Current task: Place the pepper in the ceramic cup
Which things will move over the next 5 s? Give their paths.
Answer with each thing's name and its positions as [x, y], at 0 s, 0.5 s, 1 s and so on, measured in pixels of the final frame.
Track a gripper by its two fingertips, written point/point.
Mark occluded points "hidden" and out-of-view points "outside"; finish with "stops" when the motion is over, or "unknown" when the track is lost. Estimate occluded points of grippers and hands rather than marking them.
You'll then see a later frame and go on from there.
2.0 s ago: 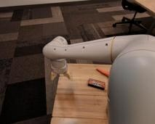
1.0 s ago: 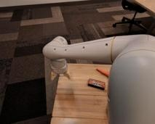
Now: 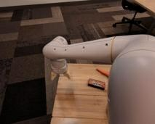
robot's right gripper: [54, 81]/[69, 79] [54, 81]/[69, 79] [54, 81]/[69, 79] [56, 81]/[71, 79] [62, 80]/[77, 77] [69, 80]/[83, 74] [69, 80]/[83, 74] [73, 79]/[86, 73] [82, 76]/[92, 67] [91, 75]/[97, 66] [91, 75]/[97, 65]

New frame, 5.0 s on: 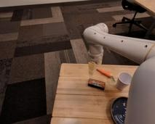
robot's right gripper: [91, 75]/[97, 65] [93, 72]/[99, 63] [94, 71]/[99, 62] [95, 71]/[99, 62] [95, 72]/[100, 63] [96, 74]/[100, 65] [96, 74]/[100, 65] [97, 74]/[100, 67] [99, 71]/[99, 70] [98, 70]/[98, 69] [97, 74]/[100, 65]

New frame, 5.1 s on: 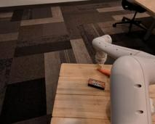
orange toy carrot: [106, 73] [106, 73] [106, 73] [107, 73] [107, 72] [106, 70] [105, 65] [108, 61] [115, 61] [120, 63] [122, 69]
robot's right gripper: [96, 74]/[101, 64] [96, 75]/[101, 64] [98, 76]/[102, 65] [98, 76]/[103, 66] [100, 73]/[101, 70] [98, 70]/[99, 69] [97, 65]/[97, 64] [100, 60]/[100, 59] [108, 56]/[108, 56] [112, 61]/[113, 60] [114, 67]/[115, 66]

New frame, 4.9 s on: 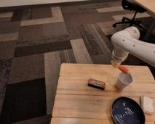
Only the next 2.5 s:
orange toy carrot: [122, 69] [122, 71] [122, 71] [126, 70] [129, 73] [131, 76]
robot's right gripper: [114, 66]/[115, 65] [113, 69]/[114, 69] [113, 69]/[114, 68] [116, 67]/[117, 66] [120, 70]/[121, 69] [123, 73]/[124, 73]

